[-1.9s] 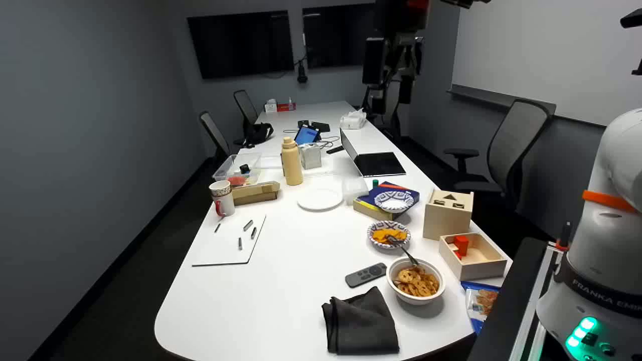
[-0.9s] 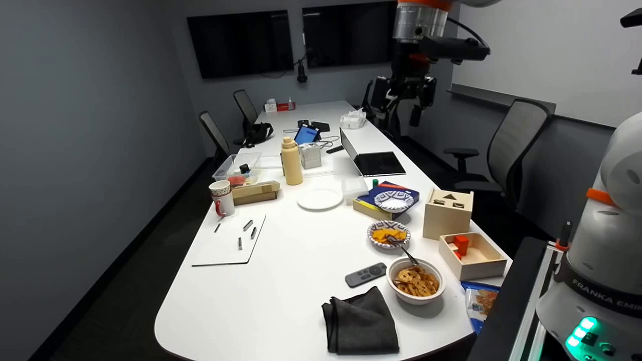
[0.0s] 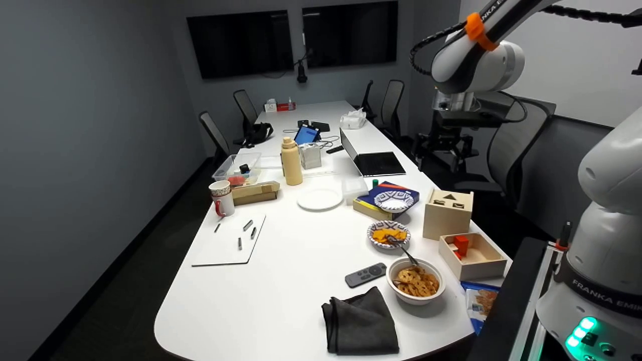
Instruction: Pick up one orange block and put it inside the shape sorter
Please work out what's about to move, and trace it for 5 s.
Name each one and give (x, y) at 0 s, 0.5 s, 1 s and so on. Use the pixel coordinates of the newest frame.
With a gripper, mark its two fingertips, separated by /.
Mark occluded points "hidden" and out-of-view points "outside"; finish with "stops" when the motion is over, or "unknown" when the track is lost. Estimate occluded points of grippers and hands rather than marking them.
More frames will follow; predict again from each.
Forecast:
gripper: (452, 171)/(422, 171) (463, 194)/(434, 195) (470, 210)/(442, 211) (468, 225)/(441, 224) (478, 240)/(450, 239) (484, 242)/(455, 241) (481, 241)/(452, 239) (479, 243)/(450, 242) (477, 243)/(455, 242) (471, 244)/(461, 244) (471, 241)/(460, 241)

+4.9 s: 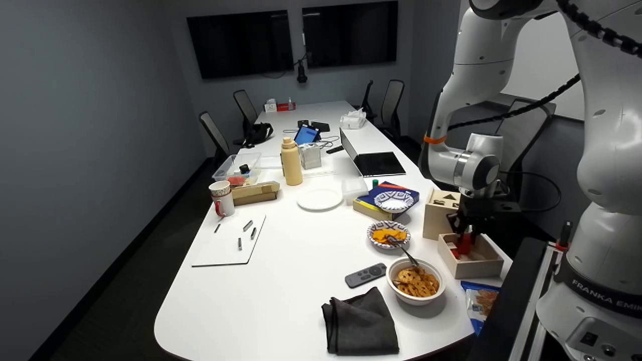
orange rectangular block: (464, 244) (466, 238) (465, 231) (462, 221) (456, 208) (458, 187) (466, 166) (464, 170) (459, 178) (458, 182) (457, 183)
gripper: (470, 243)/(460, 243) (477, 237)/(467, 237) (471, 232)/(460, 231) (467, 221)/(456, 221) (462, 209)/(451, 209) (461, 179)/(449, 179) (475, 162)/(462, 161) (470, 169)/(458, 168) (465, 178)/(454, 176) (464, 181)/(454, 180) (462, 183)/(452, 181)

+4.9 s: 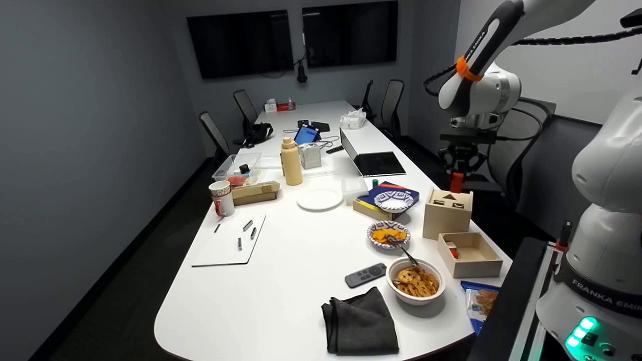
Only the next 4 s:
orange rectangular block: (456, 183) (457, 188) (458, 195) (460, 196) (461, 197) (459, 197) hidden hidden hidden
gripper: (463, 182)/(452, 181) (463, 188)/(452, 187) (464, 193)/(454, 192) (466, 197)/(455, 196) (467, 197)/(457, 195) (465, 196)/(455, 195) (464, 196)/(454, 195) (464, 197)/(454, 196) (470, 196)/(447, 194)

